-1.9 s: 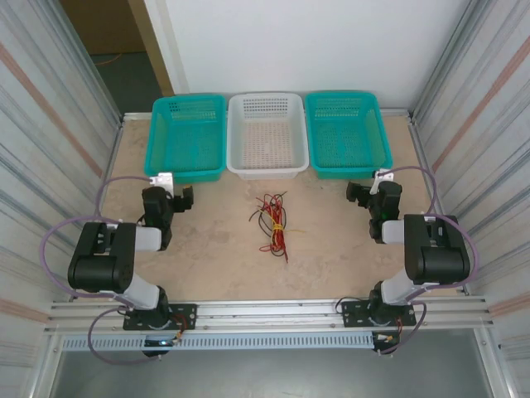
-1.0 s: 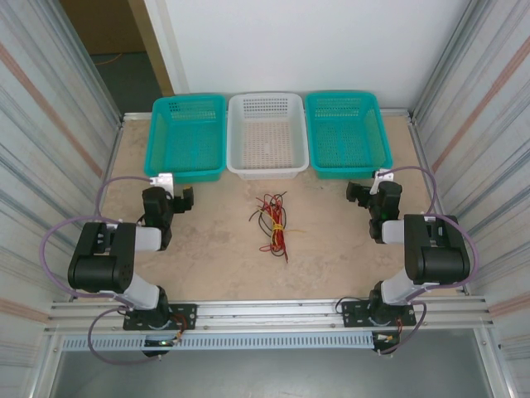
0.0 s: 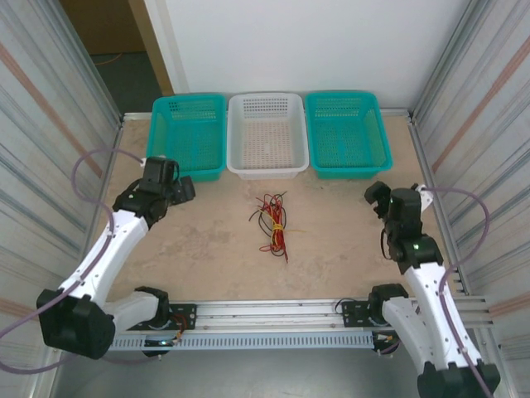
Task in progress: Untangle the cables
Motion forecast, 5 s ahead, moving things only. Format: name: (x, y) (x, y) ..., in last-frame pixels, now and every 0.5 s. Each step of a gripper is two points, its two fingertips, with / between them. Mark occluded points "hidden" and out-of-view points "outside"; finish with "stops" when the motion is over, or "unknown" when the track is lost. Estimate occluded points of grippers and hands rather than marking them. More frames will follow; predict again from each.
yellow cable: (278, 227) (278, 227) (278, 227) (279, 227) (271, 214) (264, 211) (260, 212) (258, 209) (249, 211) (255, 195) (257, 194)
yellow cable: (276, 226) (276, 226) (276, 226) (278, 228) (269, 214) (263, 211) (259, 211) (257, 208) (248, 208) (253, 192) (255, 191)
short red cable: (274, 216) (274, 216) (274, 216) (275, 217) (269, 208) (264, 207) (261, 209) (260, 207) (251, 202) (258, 184) (260, 183)
bundle of red and black cables: (274, 225) (274, 225) (274, 225) (275, 225) (270, 216) (266, 216) (265, 217) (263, 215) (253, 207) (259, 190) (260, 189)
black cable: (268, 220) (268, 220) (268, 220) (268, 221) (264, 222) (258, 225) (255, 226) (253, 226) (224, 207) (225, 203) (225, 203)
robot's left gripper: (157, 193)/(186, 186) (201, 206)/(228, 201) (212, 216)/(236, 207) (211, 221)/(232, 209) (234, 220)/(255, 207) (246, 213)/(263, 198) (256, 208)/(266, 197) (259, 201)/(265, 191) (250, 186)/(254, 177) (252, 168)/(252, 159) (254, 164)/(252, 154)
robot's right gripper: (377, 188)/(399, 210) (280, 216)/(310, 220) (265, 228)/(285, 229) (276, 232)/(283, 233) (264, 226)/(272, 224) (262, 224)/(269, 221) (259, 229)/(265, 225) (257, 224)/(266, 218) (263, 192)/(287, 187) (268, 205)/(289, 205) (245, 199)/(262, 195)

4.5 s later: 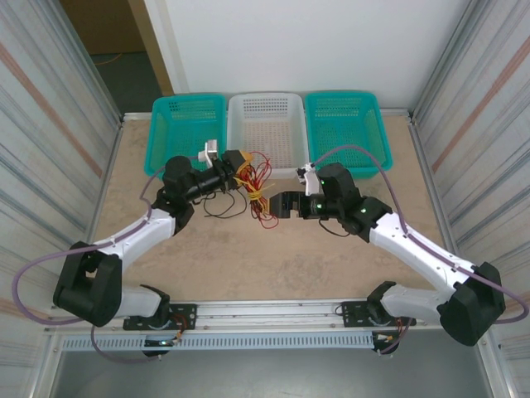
yellow cable: (255, 195) (257, 194) (259, 193) (263, 193) (269, 194) (270, 196) (266, 199) (268, 193) (269, 186) (271, 180) (271, 173)
yellow cable: (253, 192) (255, 191) (256, 190) (260, 191) (266, 192) (267, 194) (264, 197) (266, 191) (267, 185) (268, 179) (269, 172)
short red cable: (258, 184) (260, 183) (261, 183) (265, 184) (270, 187) (271, 190) (268, 193) (268, 185) (268, 178) (268, 170) (268, 164)
bundle of red and black cables: (259, 190) (260, 189) (261, 188) (265, 190) (271, 192) (273, 196) (270, 199) (270, 192) (271, 184) (271, 177) (269, 169)
robot's left gripper: (252, 168)/(252, 159) (254, 164)/(252, 154) (252, 163)/(250, 153) (227, 182)/(238, 163) (246, 201)/(263, 196) (252, 196)/(264, 183) (258, 193)/(263, 186) (265, 190)/(266, 189) (260, 175)/(261, 173) (268, 168)/(267, 168) (273, 173)/(273, 173)
robot's right gripper: (268, 205)/(288, 204) (245, 199)/(262, 195) (254, 197)/(255, 197) (277, 195)/(277, 195) (281, 200)/(281, 200) (273, 205)/(274, 205) (267, 210)/(267, 210) (270, 209)/(271, 208) (287, 176)/(312, 178) (288, 172)/(299, 177) (289, 167)/(291, 169)

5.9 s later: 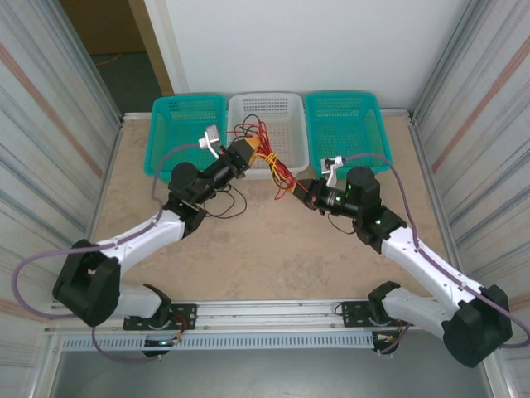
yellow cable: (272, 161) (271, 167) (269, 174) (322, 142) (356, 118) (349, 120) (353, 120) (356, 121) (363, 137) (374, 152) (378, 152)
yellow cable: (270, 160) (253, 168) (237, 177) (226, 203) (228, 222) (239, 223) (239, 223) (239, 223) (238, 223) (238, 223) (245, 225)
short red cable: (267, 152) (253, 162) (239, 172) (226, 193) (227, 208) (242, 208) (245, 209) (249, 210) (250, 210) (250, 210) (253, 214)
bundle of red and black cables: (267, 156) (252, 165) (236, 173) (224, 197) (227, 215) (241, 217) (242, 218) (242, 220) (243, 221) (243, 221) (248, 224)
black cable: (225, 203) (225, 203) (225, 203) (226, 202) (231, 199) (238, 198) (241, 199) stops
robot's left gripper: (259, 141)/(258, 141) (236, 167)/(238, 167) (225, 175)/(226, 175) (209, 189)/(210, 188) (210, 214)/(211, 213) (223, 210)/(239, 198) (211, 212)/(226, 201) (215, 217)/(228, 206) (210, 219)/(226, 209) (204, 214)/(223, 206) (221, 217)/(235, 214)
robot's right gripper: (288, 187)/(288, 187) (309, 160)/(309, 160) (327, 153)/(327, 154) (403, 155)/(403, 155) (436, 122)/(436, 122) (436, 113)/(436, 114) (428, 98)/(428, 98) (410, 94)/(416, 102) (388, 116)/(403, 128) (370, 143)/(388, 152) (339, 175)/(357, 179)

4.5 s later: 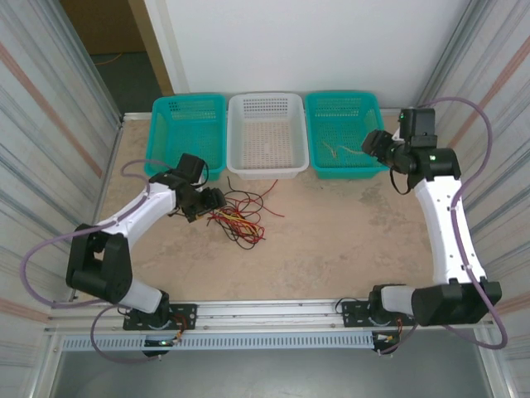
yellow cable: (238, 223) (245, 225) (250, 225) (255, 225) (256, 226) (254, 228) (257, 215) (287, 189) (290, 186) (284, 190) (279, 193)
short red cable: (250, 210) (253, 214) (256, 216) (260, 218) (260, 221) (257, 223) (258, 221) (264, 216) (262, 215) (258, 214) (255, 214)
bundle of red and black cables: (243, 221) (248, 224) (252, 225) (256, 227) (257, 230) (253, 234) (253, 232) (251, 232) (249, 233) stops
robot's left gripper: (205, 214)/(223, 206) (222, 218)/(236, 214) (223, 219)/(240, 215) (211, 227)/(223, 220) (211, 226)/(222, 217) (226, 230)/(235, 221) (241, 228)/(245, 223) (238, 228)/(238, 228) (229, 233)/(229, 233) (232, 203)/(245, 192) (251, 199)/(259, 187)
robot's right gripper: (370, 144)/(387, 153) (339, 175)/(357, 179) (289, 201)/(306, 202) (245, 214)/(259, 210) (238, 222)/(250, 217) (247, 212)/(248, 212) (248, 190)/(248, 190) (296, 161)/(297, 161) (348, 145)/(348, 145) (312, 157)/(313, 157) (283, 165)/(283, 165)

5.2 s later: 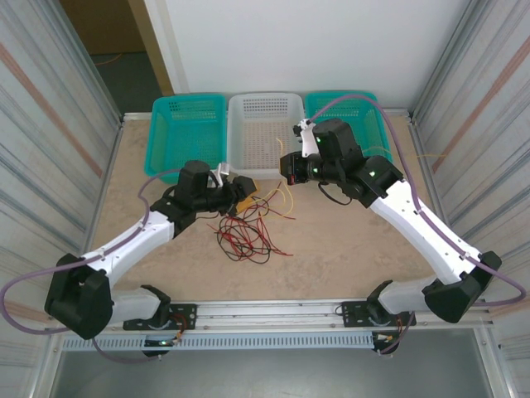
yellow cable: (277, 192) (276, 194) (276, 195) (279, 194) (306, 180) (337, 154) (359, 126) (372, 97) (364, 102) (354, 121) (361, 131)
short red cable: (255, 214) (255, 214) (255, 214) (255, 213) (257, 209) (260, 204) (265, 199) stops
robot's left gripper: (253, 201)/(260, 190) (254, 210)/(260, 200) (259, 203)/(260, 200) (189, 208)/(189, 208) (188, 231)/(188, 231) (199, 224)/(211, 210) (224, 216)/(236, 207) (218, 221)/(232, 213) (215, 225)/(228, 216) (215, 228)/(228, 219) (214, 230)/(229, 219)
robot's right gripper: (280, 164)/(281, 164) (282, 162)/(282, 162) (281, 164)/(282, 164) (338, 157)/(338, 158) (356, 152)/(357, 152) (342, 117)/(343, 117) (376, 80)/(376, 80) (411, 47)/(412, 47) (392, 83)/(392, 83) (405, 99)/(405, 99) (388, 109)/(403, 122)

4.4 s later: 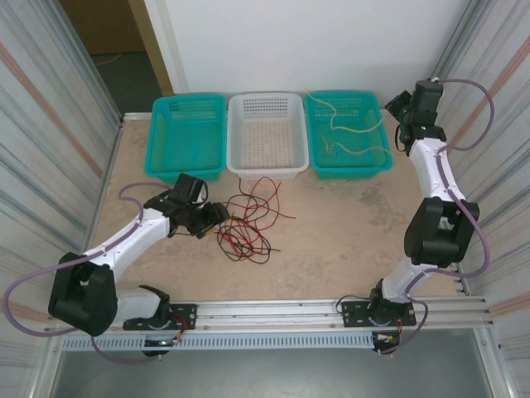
yellow cable: (352, 119) (359, 129) (366, 139) (369, 143) stops
short red cable: (267, 197) (267, 197) (267, 197) (267, 197) (267, 197) (267, 197) (271, 174) (276, 151) (275, 140) stops
robot's left gripper: (215, 228)/(228, 219) (214, 230)/(228, 219) (214, 230)/(228, 218) (226, 231)/(234, 225) (224, 232)/(234, 224) (215, 226)/(227, 218) (215, 218)/(228, 212) (210, 215)/(224, 208) (206, 215)/(223, 208) (211, 215)/(228, 210) (222, 215)/(227, 214)
robot's right gripper: (401, 100)/(401, 101) (392, 104)/(405, 116) (371, 116)/(389, 126) (283, 196)/(298, 197) (274, 203)/(285, 204) (278, 205)/(279, 205) (280, 179)/(281, 179) (289, 107)/(289, 107) (283, 136)/(293, 137) (283, 168)/(296, 167) (276, 187)/(289, 187)

